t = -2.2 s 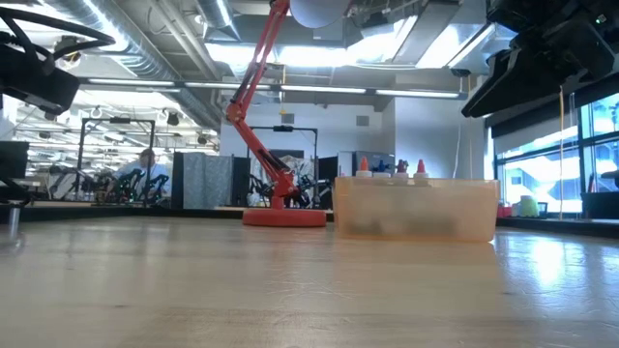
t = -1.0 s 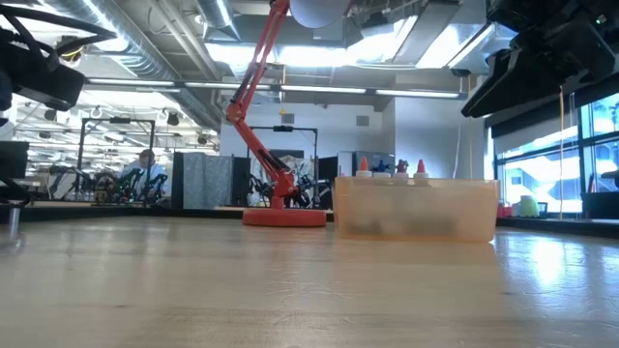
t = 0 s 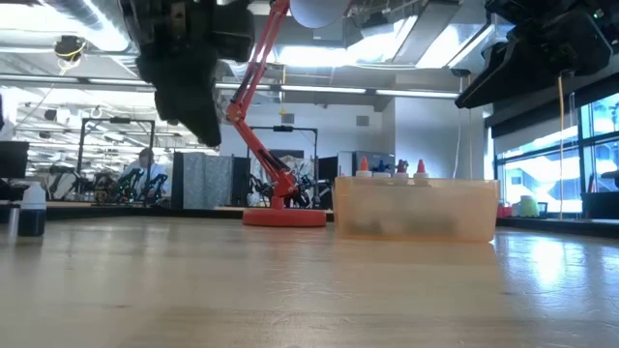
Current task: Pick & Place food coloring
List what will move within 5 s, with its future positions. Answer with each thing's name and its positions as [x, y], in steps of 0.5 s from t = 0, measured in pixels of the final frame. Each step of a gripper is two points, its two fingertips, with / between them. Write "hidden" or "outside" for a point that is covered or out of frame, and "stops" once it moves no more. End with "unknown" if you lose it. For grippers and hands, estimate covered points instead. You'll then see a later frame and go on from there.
robot's left gripper: [218, 143]/[218, 143] [247, 148]/[247, 148] [265, 140]/[266, 140] [318, 81]/[321, 79] [315, 74]/[318, 60] [159, 172]/[168, 169] [112, 173]/[120, 172] [60, 174]/[72, 177] [31, 195]/[44, 199] stops
robot's right gripper: [464, 106]/[456, 105] [465, 108]/[457, 107] [464, 109]/[458, 108] [445, 120]/[440, 118] [443, 159]/[436, 156] [459, 190]/[448, 188] [471, 189]/[457, 191] stops

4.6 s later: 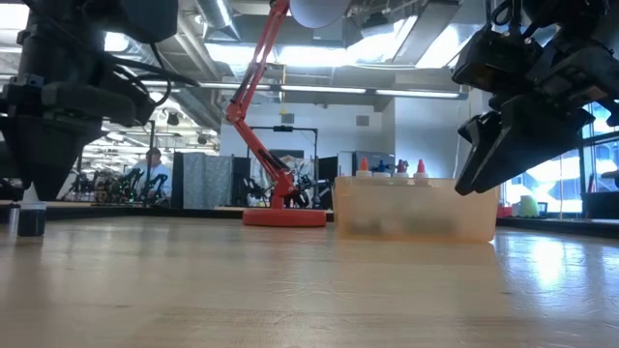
small dark food coloring bottle: [32, 211] [32, 211] [32, 212] [92, 191] [294, 130] [360, 152] [354, 189] hidden hidden hidden hidden
robot's left gripper: [37, 196]/[47, 200] [35, 196]/[46, 200] [33, 198]/[39, 200] [67, 191]/[71, 192] [311, 110]/[315, 105] [360, 144]/[364, 142] [348, 181]/[352, 179] [348, 184]/[355, 182] [336, 149]/[344, 144] [264, 5]/outside outside
robot's right gripper: [472, 190]/[457, 192] [472, 190]/[457, 192] [472, 190]/[458, 192] [472, 190]/[458, 192] [474, 191]/[457, 191] [477, 194]/[460, 194] [487, 203]/[470, 202] [488, 204]/[471, 203] [489, 204]/[471, 204] [495, 205]/[476, 206] [487, 198]/[467, 198]

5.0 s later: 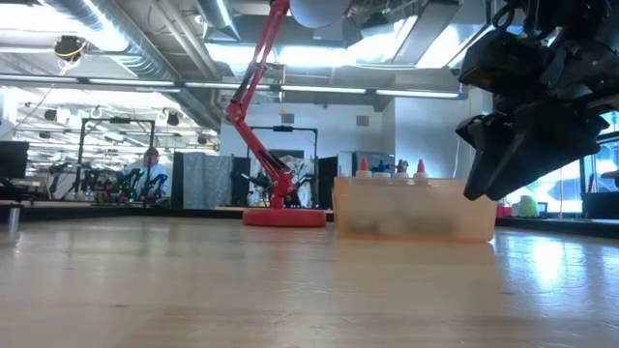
yellow food coloring bottle: hidden hidden hidden hidden hidden hidden hidden hidden hidden [221, 108] [269, 152]
robot's left gripper: outside outside outside outside outside outside outside outside outside [259, 37]/[265, 2] [312, 102]/[316, 87]
robot's right gripper: [487, 198]/[467, 198] [477, 191]/[456, 189] [464, 176]/[444, 176] [458, 168]/[439, 170] [458, 168]/[439, 170] [458, 168]/[439, 170] [458, 168]/[439, 170] [458, 168]/[439, 170] [458, 168]/[439, 170] [480, 137]/[456, 143] [574, 147]/[541, 155]

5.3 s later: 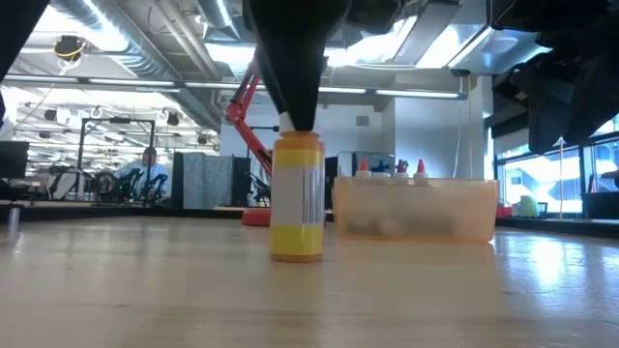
yellow food coloring bottle: [298, 179] [298, 179] [299, 179] [299, 179] [299, 179] [299, 179] [299, 179] [299, 179] [299, 179] [302, 162] [308, 147]
robot's left gripper: [296, 140]/[299, 130] [294, 138]/[298, 124] [277, 67]/[274, 52] [289, 5]/outside [218, 34]/[202, 3] [208, 55]/[190, 32] [211, 58]/[194, 41] [213, 64]/[198, 46] [213, 65]/[197, 48] [212, 67]/[197, 50] [211, 70]/[196, 54]
robot's right gripper: [569, 142]/[536, 151] [553, 140]/[525, 148] [548, 134]/[520, 144] [471, 5]/[439, 31] outside/[362, 14] outside/[348, 19] [333, 10]/[317, 37] [314, 95]/[286, 114] [310, 118]/[288, 131] [301, 119]/[287, 128] [311, 50]/[302, 61]

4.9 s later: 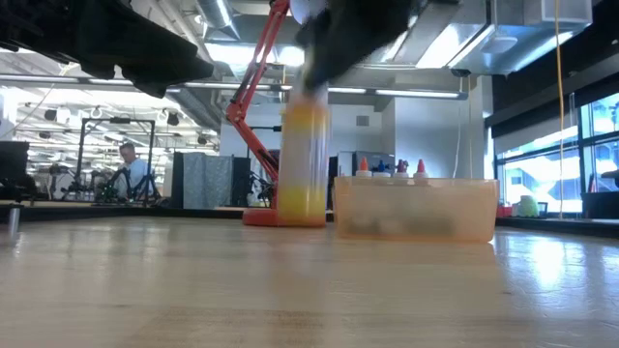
yellow food coloring bottle: [304, 149] [325, 140] [343, 139] [348, 166] [352, 193] stops
robot's left gripper: [212, 67]/[196, 51] [210, 74]/[194, 59] [208, 77]/[191, 62] [207, 81]/[190, 66] [207, 81]/[190, 66] [207, 81]/[191, 67] [188, 58]/[169, 33] [183, 70]/[168, 50] [182, 76]/[169, 58] [166, 65]/[155, 49] [167, 69]/[156, 56]
robot's right gripper: [304, 93]/[293, 102] [349, 51]/[348, 52] [341, 123]/[342, 121] [347, 169]/[350, 165] [352, 176]/[356, 170] [356, 133]/[361, 130] [466, 99]/[460, 110] [491, 81]/[478, 94] [497, 82]/[487, 91] [503, 80]/[493, 89] [516, 58]/[498, 67]

